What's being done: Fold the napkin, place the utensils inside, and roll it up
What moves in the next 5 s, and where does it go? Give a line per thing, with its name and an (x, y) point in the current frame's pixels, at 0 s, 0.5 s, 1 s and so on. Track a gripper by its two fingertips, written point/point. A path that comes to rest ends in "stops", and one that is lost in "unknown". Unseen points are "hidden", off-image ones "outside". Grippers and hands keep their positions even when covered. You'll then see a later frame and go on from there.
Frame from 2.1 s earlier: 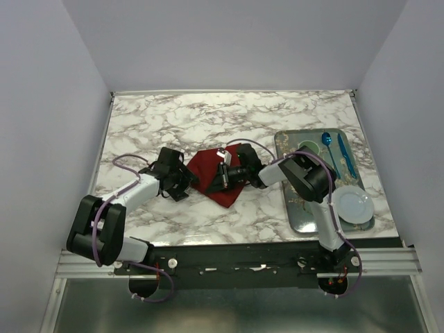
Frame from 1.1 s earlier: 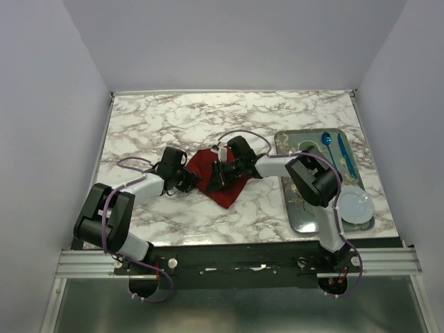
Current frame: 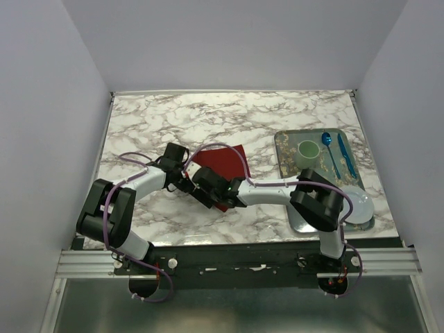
robot's left gripper: (196, 186)/(199, 182) (195, 186)/(198, 182) (179, 179)/(189, 167) (181, 181)/(194, 168) (192, 183)/(202, 173) (197, 177)/(198, 176) (196, 178)/(197, 178) (195, 181)/(196, 180) (195, 181)/(196, 180) (190, 182)/(198, 174) (178, 172)/(191, 160)
robot's right gripper: (204, 197)/(213, 184) (206, 193)/(207, 191) (205, 190)/(206, 189) (205, 188)/(206, 188) (205, 187)/(206, 187) (206, 187)/(208, 187) (204, 189)/(214, 182) (201, 194)/(212, 181) (206, 192)/(210, 188) (206, 190)/(207, 189) (206, 187)/(207, 186)

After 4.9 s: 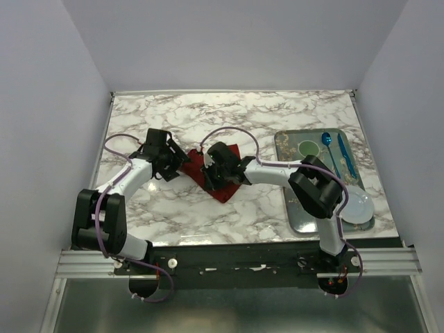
robot's left gripper: (179, 173)/(191, 161) (182, 180)/(195, 168) (191, 181)/(202, 171) (195, 178)/(203, 170) (199, 174)/(201, 172) (200, 176)/(202, 174) (200, 176)/(202, 174) (195, 181)/(203, 173) (186, 176)/(199, 165) (193, 179)/(205, 168) (199, 174)/(204, 169)
robot's right gripper: (206, 187)/(207, 186) (206, 187)/(207, 186) (207, 186)/(207, 186) (207, 186)/(207, 186) (208, 186)/(209, 186) (206, 189)/(217, 181) (205, 188)/(213, 179) (211, 184)/(211, 184) stops

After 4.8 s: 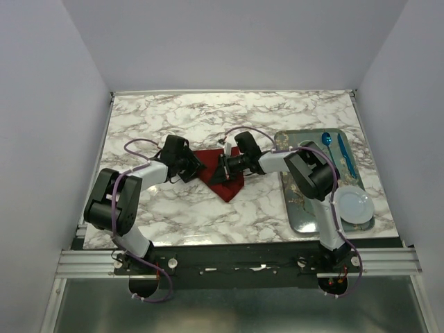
robot's left gripper: (197, 175)/(206, 167) (200, 174)/(204, 170) (200, 174)/(204, 170) (201, 174)/(205, 170) (195, 177)/(207, 166) (188, 173)/(204, 160) (192, 178)/(206, 166) (197, 174)/(202, 170) (197, 175)/(201, 171) (198, 176)/(202, 172) (189, 179)/(203, 165)
robot's right gripper: (210, 185)/(210, 185) (210, 185)/(214, 184) (204, 188)/(217, 177) (209, 186)/(217, 178) (214, 180)/(217, 178) (211, 180)/(212, 179) (208, 183)/(209, 183) (209, 184)/(211, 183) (204, 190)/(218, 180) (204, 187)/(216, 176) (213, 182)/(214, 181)

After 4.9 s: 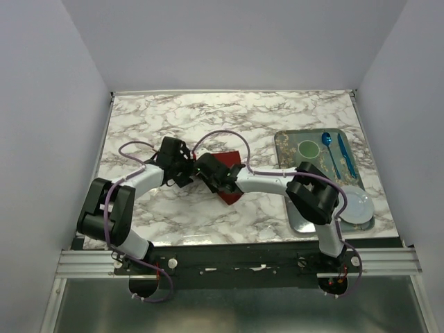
robot's right gripper: (213, 183)/(214, 182) (213, 179)/(214, 179) (209, 187)/(210, 187) (208, 187)/(214, 184) (199, 189)/(215, 175) (207, 187)/(214, 181) (212, 186)/(214, 185) (213, 186)/(214, 186) (211, 186)/(218, 184) (204, 192)/(218, 180) (214, 185)/(218, 182)

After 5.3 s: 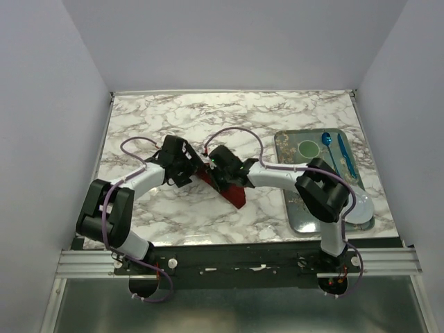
robot's right gripper: (215, 186)/(218, 184) (207, 189)/(209, 188) (206, 190)/(212, 188) (202, 194)/(216, 182) (208, 191)/(216, 184) (215, 185)/(217, 184) (210, 190)/(211, 190) (208, 189)/(219, 184) (203, 193)/(218, 179) (213, 187)/(216, 183) (216, 180)/(217, 180)

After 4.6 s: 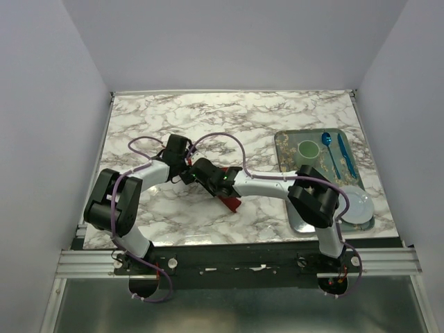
robot's left gripper: (198, 177)/(210, 167) (189, 172)/(204, 160) (198, 173)/(211, 162) (198, 174)/(205, 169) (199, 175)/(205, 170) (200, 176)/(206, 170) (191, 174)/(207, 163) (199, 174)/(215, 164) (202, 176)/(209, 171) (202, 177)/(208, 172) (197, 177)/(209, 167)
robot's right gripper: (214, 185)/(216, 183) (216, 179)/(217, 179) (213, 183)/(215, 184) (211, 182)/(222, 178) (201, 191)/(216, 177) (208, 191)/(216, 185) (214, 184)/(216, 184) (214, 187)/(215, 187) (214, 181)/(224, 179) (204, 195)/(220, 181) (216, 192)/(220, 188)

